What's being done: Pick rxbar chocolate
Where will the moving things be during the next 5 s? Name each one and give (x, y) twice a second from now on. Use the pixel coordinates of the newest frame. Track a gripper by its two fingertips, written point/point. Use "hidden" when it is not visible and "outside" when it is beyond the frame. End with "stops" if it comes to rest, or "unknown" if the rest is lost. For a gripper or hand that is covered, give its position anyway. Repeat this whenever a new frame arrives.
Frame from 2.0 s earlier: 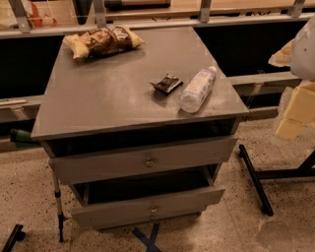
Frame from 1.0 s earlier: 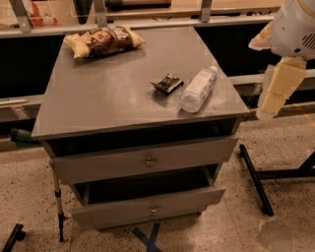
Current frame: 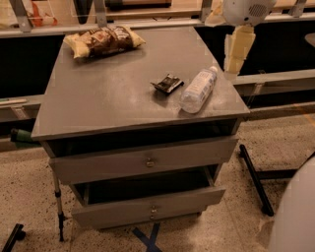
robot gripper: (206, 24)/(230, 78) (194, 24)/(222, 76) (182, 24)/(214, 74) (173, 25)/(207, 74) (170, 30)/(205, 78) (167, 32)/(201, 80) (162, 31)/(195, 80) (155, 30)/(191, 80) (150, 29)/(186, 80) stops

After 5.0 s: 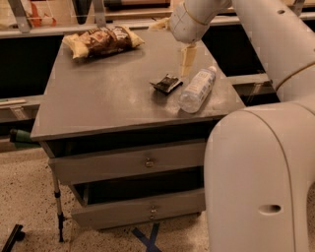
black chocolate RXBAR: (167, 84) (167, 84) (167, 84) (167, 84) (167, 84) (167, 84) (167, 84) (161, 82) (151, 74) (146, 61) (145, 50)
robot gripper: (148, 29)/(183, 80) (151, 35)/(185, 81) (157, 43)/(190, 85) (157, 49)/(191, 87) (155, 53)/(191, 88) (155, 66)/(190, 90) (161, 75)/(188, 91) (162, 73)/(176, 83) (154, 65)/(166, 74) (149, 53)/(161, 62) (149, 45)/(158, 56)

